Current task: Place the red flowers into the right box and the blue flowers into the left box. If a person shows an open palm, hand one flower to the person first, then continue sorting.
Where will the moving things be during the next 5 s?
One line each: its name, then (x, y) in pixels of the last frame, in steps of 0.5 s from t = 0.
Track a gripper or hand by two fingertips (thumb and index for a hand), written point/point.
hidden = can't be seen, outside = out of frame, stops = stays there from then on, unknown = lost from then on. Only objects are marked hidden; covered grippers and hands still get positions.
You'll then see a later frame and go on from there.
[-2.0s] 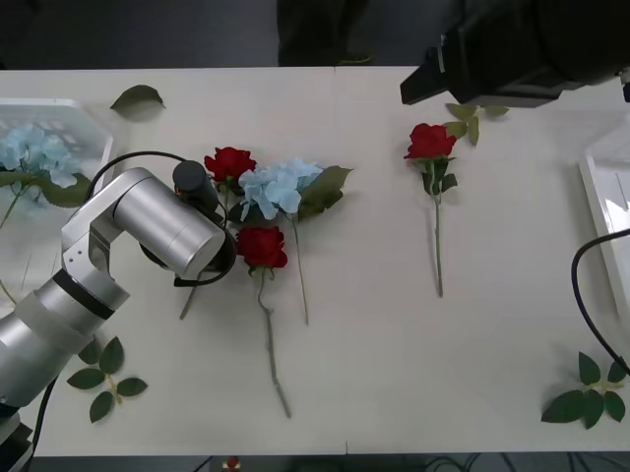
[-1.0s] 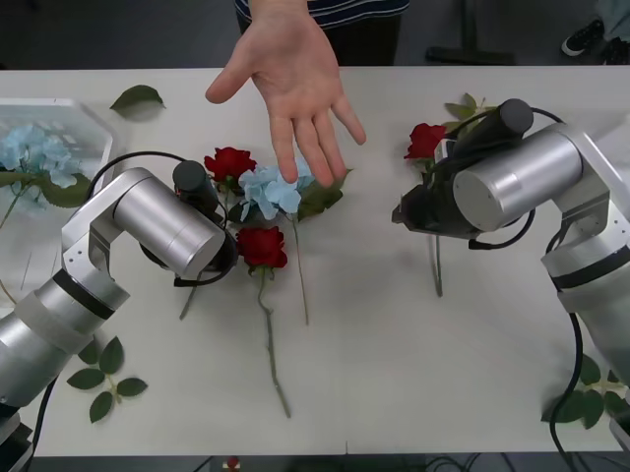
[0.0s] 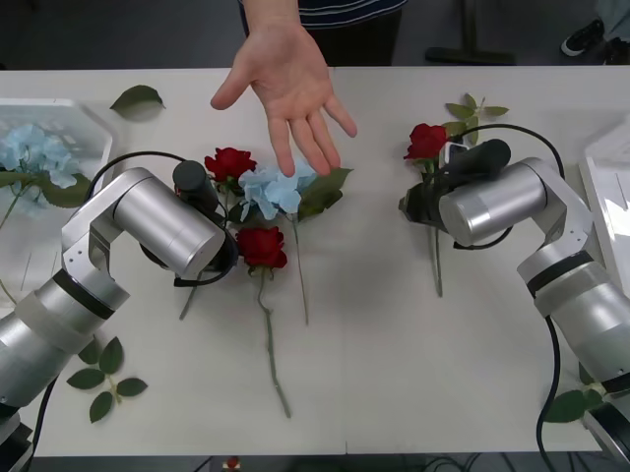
red rose with dark leaves: (433, 206) (429, 206) (435, 189) (495, 143) hidden hidden hidden hidden hidden hidden hidden
human hand: (216, 105)/(288, 174) (213, 105)/(286, 173) (213, 108)/(287, 174) (217, 100)/(293, 167) (290, 72)/(354, 101) (386, 42)/(430, 22) outside outside outside outside outside
robot's right gripper: (402, 205)/(446, 215) (423, 213)/(428, 214) (425, 215)/(426, 215) (502, 146)/(503, 146) outside outside outside outside outside outside (417, 61)/(468, 37)

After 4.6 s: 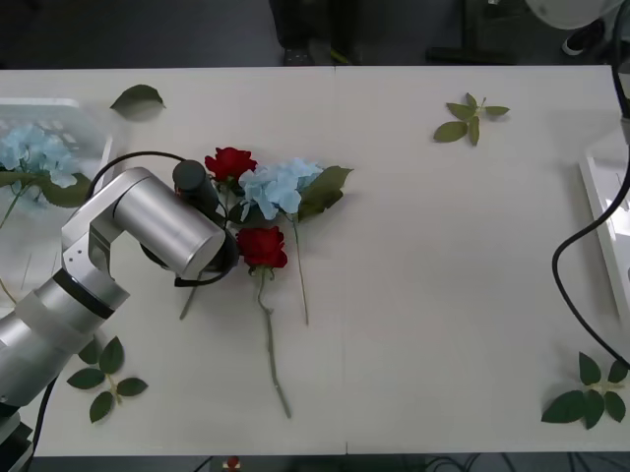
red rose with light leaves: (219, 229) (219, 229) (219, 229) (219, 229) (219, 229) (213, 231) (202, 206) (190, 174) (248, 150) (322, 128) (388, 110)
robot's left gripper: (233, 258)/(181, 255) (240, 262)/(188, 259) (234, 255)/(182, 253) (231, 254)/(179, 250) (226, 256)/(187, 252) (207, 258)/(206, 258) (196, 247)/(196, 247) (167, 205)/(167, 205) (251, 183)/(251, 183) (350, 171)/(350, 171) (407, 149)/(406, 149)
robot's right gripper: outside (435, 99)/(477, 69) (482, 241)/(489, 182) (486, 251)/(495, 191) (461, 259)/(473, 202) (460, 260)/(472, 203) (460, 260)/(472, 203) (460, 260)/(472, 203) (454, 280)/(465, 225) (502, 250)/(513, 211) (451, 228)/(472, 222)

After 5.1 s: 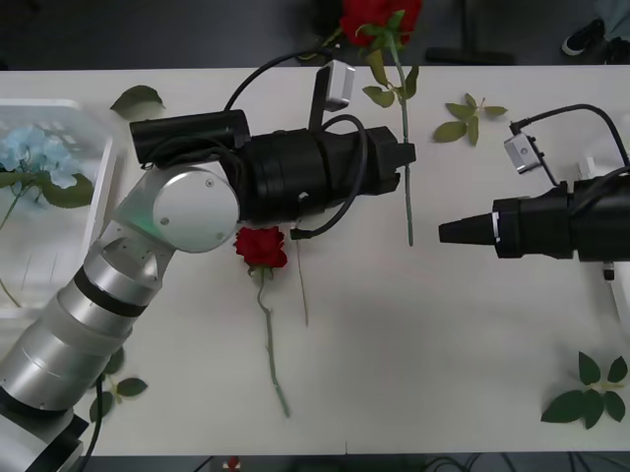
red rose with light leaves: (394, 110) (396, 107) (400, 108) (405, 116) (410, 128) (483, 93) (585, 45) (621, 73) hidden hidden hidden
robot's left gripper: (412, 150)/(411, 150) (419, 153)/(418, 153) (421, 152)/(420, 152) (417, 153)/(417, 153) (434, 153)/(406, 153) (447, 152)/(395, 154) (447, 152)/(395, 153) (373, 149)/(323, 147) (273, 223)/(219, 216) (270, 274)/(216, 275) (264, 299)/(211, 301)
robot's right gripper: (441, 231)/(462, 225) (395, 209)/(413, 215) (391, 192)/(398, 197) (389, 196)/(390, 196) (392, 196)/(393, 197) (466, 188)/(466, 189) (556, 113)/(556, 113) outside outside outside outside

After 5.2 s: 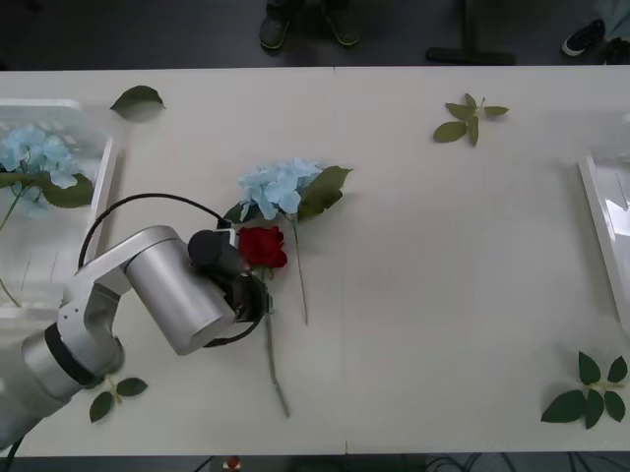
red rose with bare crooked stem: (264, 319) (262, 319) (261, 319) (249, 303) (237, 283) (300, 233) (363, 182) (398, 150) (413, 132) stops
robot's left gripper: (267, 302)/(214, 305) (283, 285)/(232, 290) (262, 293)/(250, 293) (256, 293)/(256, 293) (231, 266)/(231, 266) (255, 211)/(254, 211) (359, 129)/(358, 129) (409, 123)/(409, 123) (416, 109)/(416, 109) stops
robot's right gripper: outside outside (594, 267)/(611, 231) (537, 272)/(545, 225) (502, 275)/(508, 227) (476, 279)/(485, 233) (475, 284)/(482, 237) (482, 226)/(498, 193) (439, 232)/(459, 212) (395, 227)/(418, 211) (406, 212)/(410, 209)

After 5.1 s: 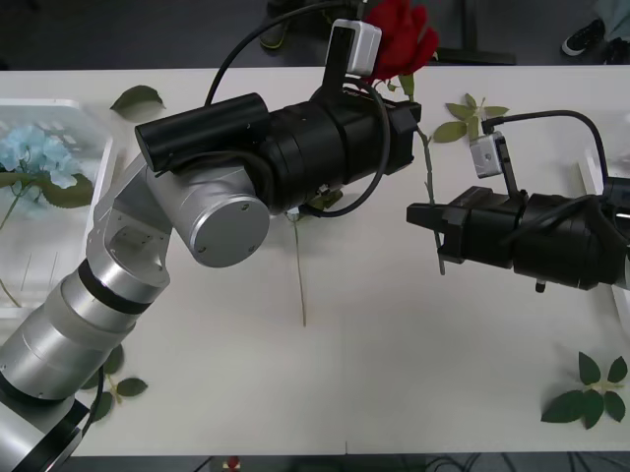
red rose with bare crooked stem: (414, 129) (427, 128) (505, 106) (610, 74) hidden hidden hidden hidden hidden hidden hidden
human hand: outside outside outside outside outside outside outside (245, 50)/(327, 126) (252, 64)/(330, 137) (259, 77)/(334, 147) (262, 82)/(334, 151)
robot's left gripper: (417, 107)/(416, 107) (431, 111)/(405, 103) (450, 116)/(389, 98) (420, 136)/(363, 123) (330, 171)/(270, 179) (319, 210)/(261, 221) (306, 216)/(251, 230) (308, 236)/(257, 246) (319, 243)/(269, 250) (307, 247)/(272, 251) (295, 255)/(289, 255)
robot's right gripper: (408, 211)/(409, 210) (409, 206)/(409, 206) (491, 201)/(492, 201) outside outside outside outside outside outside (601, 243)/outside (528, 278)/(546, 243)

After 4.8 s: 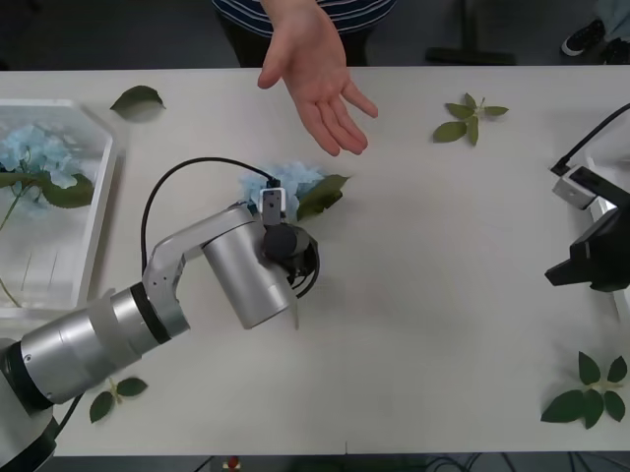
blue hydrangea: (288, 235) (285, 234) (281, 233) stops
human hand: (263, 86)/(336, 153) (260, 78)/(332, 148) (245, 70)/(321, 145) (237, 58)/(316, 133) (268, 54)/(347, 122) (313, 59)/(387, 115) (327, 62)/(402, 112) (318, 63)/(393, 113) (320, 59)/(396, 109) (326, 59)/(400, 107) (337, 55)/(408, 101)
robot's left gripper: (297, 252)/(284, 253) (291, 251)/(288, 251) (272, 236)/(267, 235) (287, 244)/(249, 238) (307, 241)/(252, 236) (305, 244)/(253, 241) (306, 251)/(255, 249) (298, 253)/(259, 251) (280, 251)/(275, 251) stops
robot's right gripper: (557, 274)/(585, 250) (483, 256)/(496, 216) (454, 277)/(465, 236) stops

